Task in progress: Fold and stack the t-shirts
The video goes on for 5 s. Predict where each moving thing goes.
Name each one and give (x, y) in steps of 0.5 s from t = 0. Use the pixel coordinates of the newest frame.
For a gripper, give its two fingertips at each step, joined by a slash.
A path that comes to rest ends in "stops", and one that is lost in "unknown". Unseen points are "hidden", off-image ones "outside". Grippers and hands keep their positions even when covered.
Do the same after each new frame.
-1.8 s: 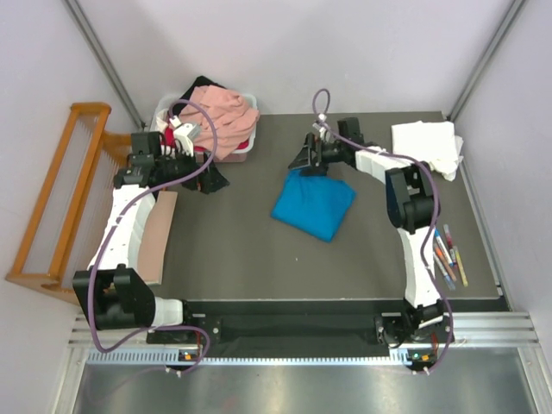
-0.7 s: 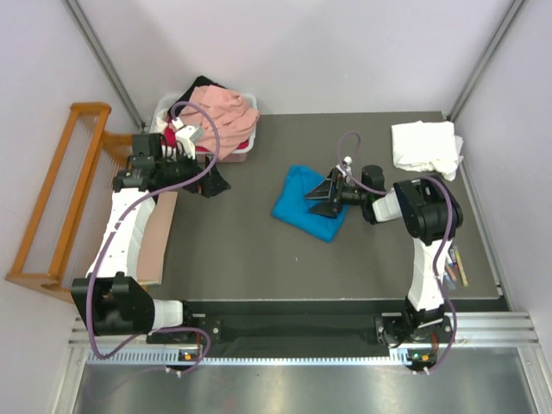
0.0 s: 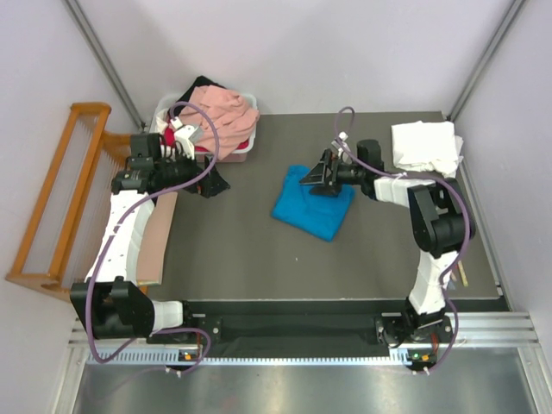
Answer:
robot's right gripper: (299, 183)/(308, 192) (293, 190)/(303, 201) (282, 168)/(292, 177) (282, 176)/(292, 187) (272, 189)/(282, 198) (264, 215)/(275, 222) (267, 189)/(278, 190) (274, 219)/(288, 225) (277, 219)/(288, 228) (292, 194)/(301, 202) (301, 207)/(308, 221)

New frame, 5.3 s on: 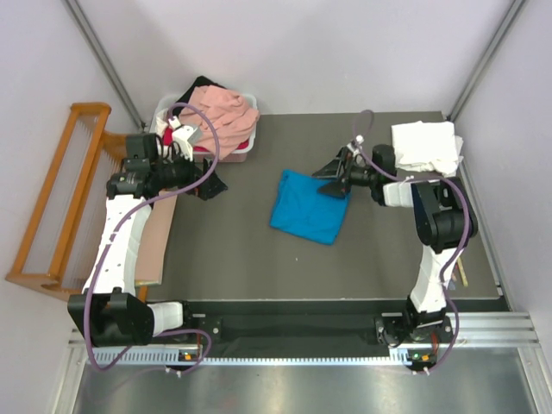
blue t-shirt: (310, 207) (310, 207) (310, 207) (310, 207) (310, 207) (306, 209) (298, 212) (289, 216) (291, 206) (317, 168) (379, 134)
robot's right gripper: (312, 176)/(317, 190) (322, 176)/(326, 192) (329, 169)/(335, 185) (357, 173)/(367, 190) (349, 178)/(358, 194) (327, 181)/(337, 194) (314, 192)/(323, 204) (309, 203)/(313, 207) (311, 207)/(311, 207) (336, 139)/(336, 139) (413, 134)/(413, 134)

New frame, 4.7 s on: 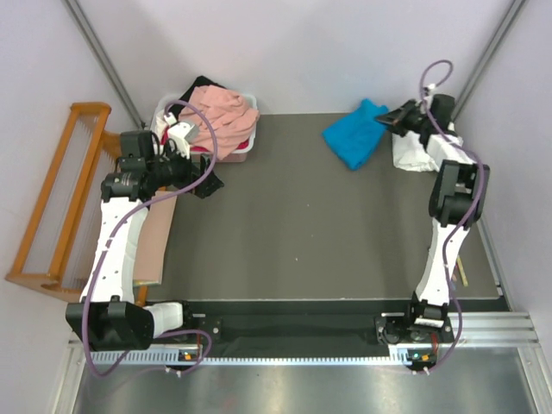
blue t-shirt: (355, 135) (395, 134) (420, 124) (427, 140) (429, 146) stops
robot's left gripper: (201, 171)/(224, 183) (203, 174)/(225, 185) (204, 175)/(226, 185) (204, 175)/(226, 185) (205, 175)/(226, 185) (205, 175)/(226, 185) (205, 180)/(226, 190) stops
robot's right gripper: (373, 121)/(373, 121) (420, 125)/(420, 125) (439, 92)/(439, 92) (430, 145)/(430, 145) (443, 140)/(456, 163) (466, 126)/(483, 151) (410, 118)/(424, 139) (417, 149)/(428, 171) (423, 95)/(422, 115) (416, 112)/(409, 130) (412, 120)/(411, 140)

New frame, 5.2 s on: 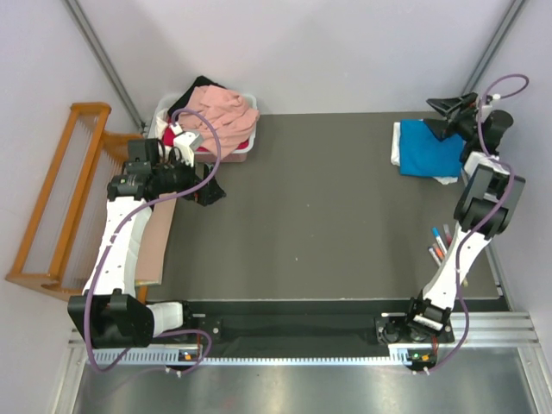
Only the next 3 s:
robot's left gripper: (204, 183)/(226, 193) (204, 183)/(225, 194) (204, 181)/(225, 191) (203, 179)/(225, 187) (200, 181)/(222, 190) (199, 180)/(222, 190) (189, 184)/(215, 190)
robot's right gripper: (427, 102)/(424, 120) (429, 133)/(427, 152) (441, 96)/(436, 115) (433, 109)/(434, 126) (432, 121)/(433, 138) (437, 84)/(431, 101) (360, 119)/(384, 109)

